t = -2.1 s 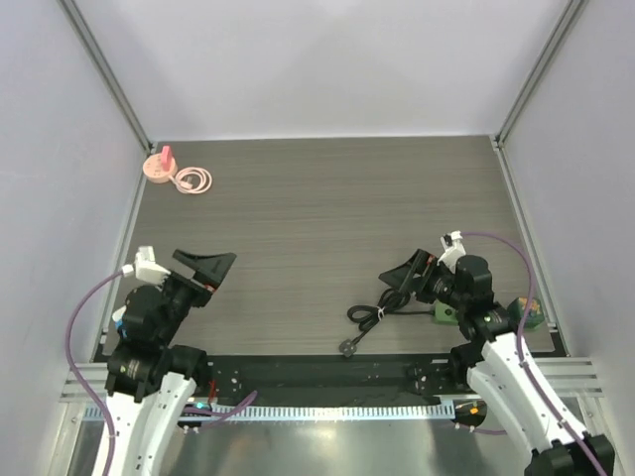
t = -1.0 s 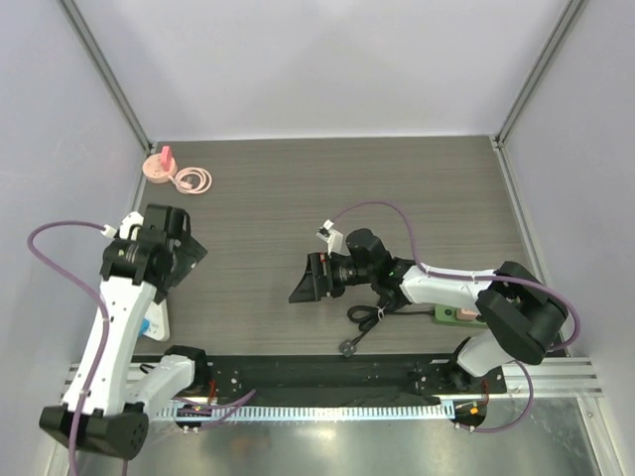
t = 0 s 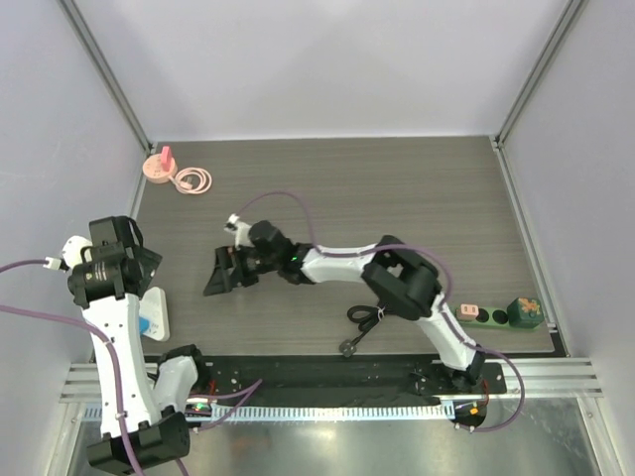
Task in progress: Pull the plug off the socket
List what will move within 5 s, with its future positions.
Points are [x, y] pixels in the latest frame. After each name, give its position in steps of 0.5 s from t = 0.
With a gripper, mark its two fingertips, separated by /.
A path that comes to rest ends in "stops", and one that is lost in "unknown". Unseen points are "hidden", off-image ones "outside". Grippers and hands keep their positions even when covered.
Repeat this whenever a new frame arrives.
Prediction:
blue plug: [136, 324] [136, 324] [136, 324] [136, 324] [142, 319] [153, 309] [168, 296] [174, 294] stops
white triangular socket: [145, 315] [145, 315] [145, 315] [145, 315] [151, 309] [161, 298] [176, 285] [182, 283] stops
robot's left gripper: [127, 308]/[148, 269] [132, 295]/[154, 256] [132, 294]/[153, 255] [141, 295]/[159, 255] [139, 299]/[159, 259] [148, 306]/[171, 273] [153, 328]/[172, 292] [162, 336]/[171, 299] [165, 318]/[174, 281] [172, 324]/[180, 289] [168, 309]/[175, 285]
robot's right gripper: [206, 294]/[226, 286] [161, 308]/[181, 299] [156, 300]/[174, 296] [152, 304]/[165, 303] [154, 305]/[161, 305] [173, 287]/[179, 287] [185, 279]/[191, 280] stops

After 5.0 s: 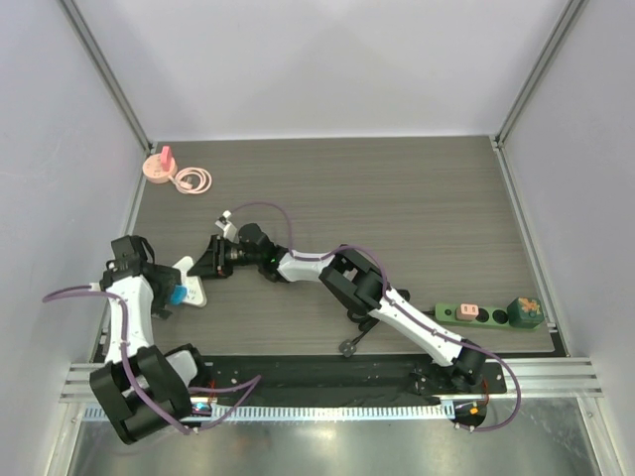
blue plug: [175, 294] [175, 294] [175, 294] [175, 293] [176, 293] [176, 293] [166, 300] [164, 290] [164, 275] [179, 251] [208, 234]
white triangular socket: [182, 283] [182, 283] [182, 283] [182, 283] [182, 284] [183, 285] [173, 291] [171, 297] stops
robot's left gripper: [169, 311]/[177, 285] [164, 312]/[172, 283] [169, 309]/[176, 281] [175, 307]/[180, 283] [173, 296]/[175, 286] [173, 293]/[174, 288] [164, 300]/[165, 295] [161, 291]/[162, 286] [159, 274]/[161, 268] [178, 252]/[181, 248] [203, 237]/[206, 233]
robot's right gripper: [189, 276]/[194, 278] [189, 276]/[194, 278] [189, 276]/[194, 279] [189, 277]/[194, 279] [189, 277]/[194, 279] [189, 279]/[194, 280] [177, 287]/[182, 287] [177, 290]/[184, 290] [176, 290]/[183, 290] [178, 290]/[189, 290] [205, 271]/[221, 271]

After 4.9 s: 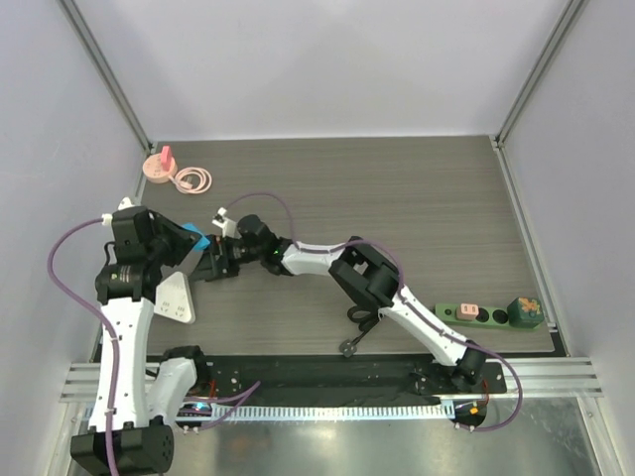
blue plug: [195, 236] [245, 229] [310, 222] [331, 220] [333, 227] stops
robot's left gripper: [195, 239]/[198, 235] [245, 233]/[249, 230] [311, 225]/[315, 223] [331, 222]/[335, 220] [314, 227]/[337, 215] [254, 226]/[280, 215] [193, 214]/[209, 198] [194, 193]/[203, 182] [186, 203]/[192, 192] [189, 195]/[193, 187] [193, 192]/[193, 191]
robot's right gripper: [191, 280]/[206, 279] [277, 234]/[297, 238] [351, 193]/[374, 201] [357, 196]/[378, 206] [354, 200]/[375, 210] [350, 202]/[371, 211] stops

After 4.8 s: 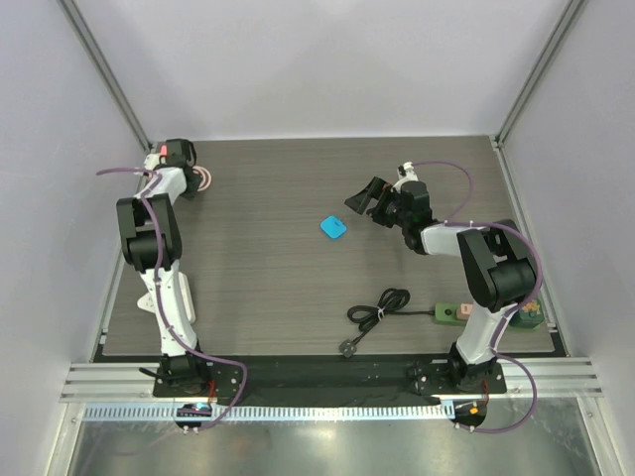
pink plug: [165, 156] [178, 181] [187, 202] [188, 212] [188, 213] [188, 213] [188, 213] [188, 213] [191, 211] stops
round pink socket with coiled cord: [176, 172] [184, 198] [192, 223] [195, 233] [195, 233] [195, 233] [195, 233] [199, 228] [204, 224] stops
robot's left gripper: [191, 195]/[194, 189] [195, 205]/[195, 204] [200, 259]/[204, 251] [184, 238]/[199, 219] [175, 229]/[199, 217] [172, 219]/[197, 211] [177, 219]/[198, 213] [186, 219]/[193, 217] [190, 218]/[195, 216] stops
robot's right gripper: [346, 202]/[367, 211] [344, 202]/[365, 211] [327, 207]/[350, 213] [312, 216]/[335, 218] [306, 219]/[329, 219] [304, 218]/[327, 219] [303, 219]/[325, 219] [295, 224]/[317, 223] [251, 222]/[272, 217] [237, 227]/[256, 221] [223, 229]/[234, 220]

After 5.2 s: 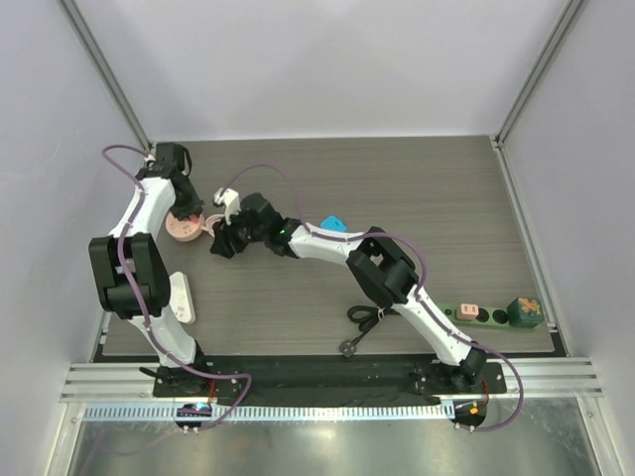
pink plug: [192, 212] [192, 212] [192, 211] [192, 210] [190, 209] hidden hidden hidden [214, 199] stops
round pink socket with coiled cord: [203, 227] [203, 226] [203, 223] [201, 219] [200, 214] [203, 211] [210, 214] [219, 216] [226, 214] stops
robot's left gripper: [192, 218]/[197, 216] [192, 219]/[197, 216] [193, 217]/[198, 214] [194, 218]/[199, 215] [193, 217]/[198, 215] [196, 215]/[201, 213] [198, 215]/[203, 213] [213, 216]/[218, 214] [217, 214]/[222, 212] stops
robot's right gripper: [212, 249]/[221, 238] [205, 247]/[214, 234] [201, 239]/[209, 228] [203, 234]/[210, 225] [201, 230]/[207, 226] [217, 229]/[223, 227] [222, 229]/[227, 228] [221, 191]/[226, 190] [223, 208]/[229, 208] [221, 207]/[226, 208] [221, 205]/[224, 206]

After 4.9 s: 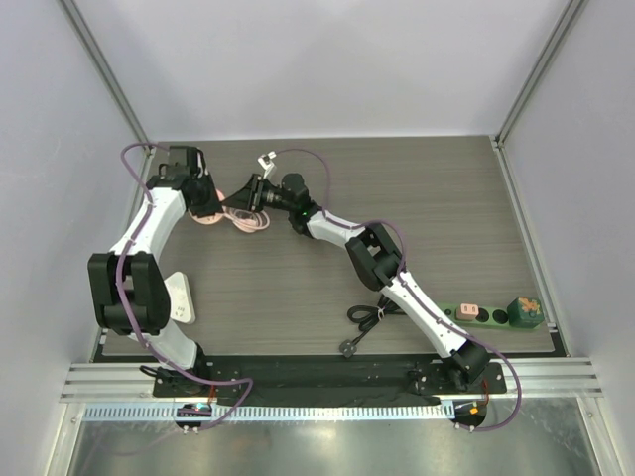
pink plug: [214, 196] [216, 194] [216, 189] [207, 189] hidden [240, 189] [296, 216] [313, 231] [312, 238] stops
round pink socket with coiled cord: [227, 213] [224, 222] [221, 226] [225, 224] [242, 212] [246, 211] [246, 211] [246, 211] [246, 211] [238, 207] [217, 194]
robot's left gripper: [218, 212]/[223, 210] [217, 212]/[221, 210] [221, 205]/[226, 203] [210, 205]/[215, 202] [208, 204]/[213, 202] [229, 200]/[233, 198] [305, 230]/[309, 229] [318, 242]/[322, 240] [297, 245]/[316, 239] [277, 235]/[286, 230] [227, 224]/[235, 217]
robot's right gripper: [221, 206]/[224, 206] [215, 210]/[219, 211] [213, 218]/[218, 220] [213, 215]/[223, 218] [232, 200]/[242, 204] [252, 177]/[263, 181] [337, 159]/[350, 168] [345, 156]/[357, 165] stops

